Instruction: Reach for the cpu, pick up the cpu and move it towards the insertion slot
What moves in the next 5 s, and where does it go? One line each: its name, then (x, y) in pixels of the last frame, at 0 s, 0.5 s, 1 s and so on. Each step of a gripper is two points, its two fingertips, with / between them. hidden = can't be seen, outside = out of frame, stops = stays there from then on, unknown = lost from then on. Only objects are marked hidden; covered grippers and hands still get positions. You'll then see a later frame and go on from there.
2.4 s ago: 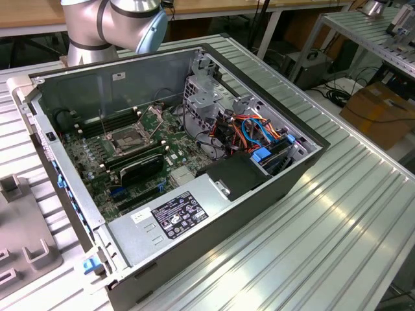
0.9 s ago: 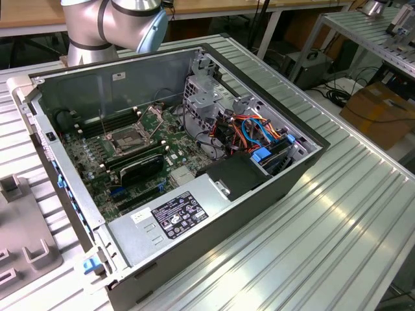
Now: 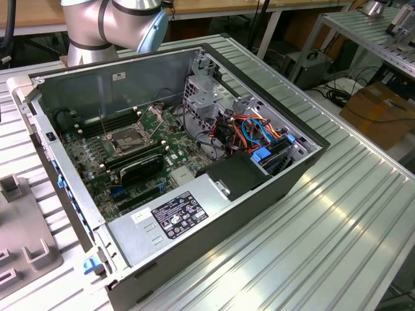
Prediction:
silver square CPU: hidden hidden hidden hidden hidden hidden hidden (10, 143) (15, 142) (22, 139) (29, 137)
black two-finger gripper: outside outside outside (0, 165)/(4, 150) (0, 162)/(10, 148) (0, 160)/(17, 146) (0, 158)/(23, 144) (0, 156)/(30, 142) (4, 154)/(37, 140) (9, 152)/(44, 138) (14, 149)/(51, 136)

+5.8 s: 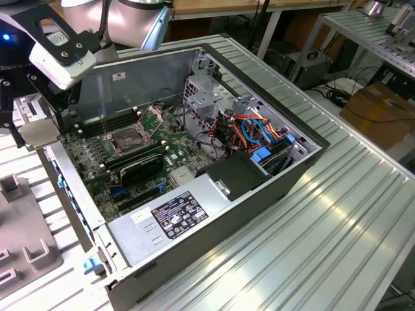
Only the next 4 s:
silver square CPU: (40, 134) (49, 132) (53, 130) (53, 130) (55, 130) (57, 130) (60, 130) stops
black two-finger gripper: (22, 146)/(62, 133) (31, 143)/(71, 131) (37, 143)/(76, 129) (37, 142)/(76, 129) (38, 142)/(77, 129) (40, 142)/(79, 129) (43, 141)/(81, 128) stops

